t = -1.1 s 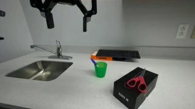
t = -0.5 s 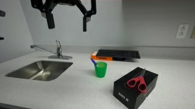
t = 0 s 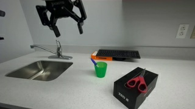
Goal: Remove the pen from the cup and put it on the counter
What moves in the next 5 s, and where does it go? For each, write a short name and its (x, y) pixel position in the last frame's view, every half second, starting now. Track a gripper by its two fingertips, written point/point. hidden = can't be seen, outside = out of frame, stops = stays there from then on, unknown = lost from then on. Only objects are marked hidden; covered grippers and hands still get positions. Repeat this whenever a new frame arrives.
pen with blue cap: (97, 66) (97, 66) (97, 66) (97, 66) (97, 66) (97, 66) (99, 65) (102, 65) (98, 53) (84, 52) (77, 64)
green plastic cup: (101, 70) (101, 70) (101, 70) (101, 70) (101, 70) (101, 70) (103, 70) (106, 71) stops
gripper: (81, 33)/(59, 36) (87, 53)/(71, 57) (93, 55)/(76, 58) (93, 58)/(79, 59) (97, 62)/(86, 63) (100, 63)/(92, 64) (100, 64)/(98, 64) (103, 62)/(101, 62) (100, 47)/(98, 47) (81, 49)/(79, 49) (76, 62)/(74, 62)

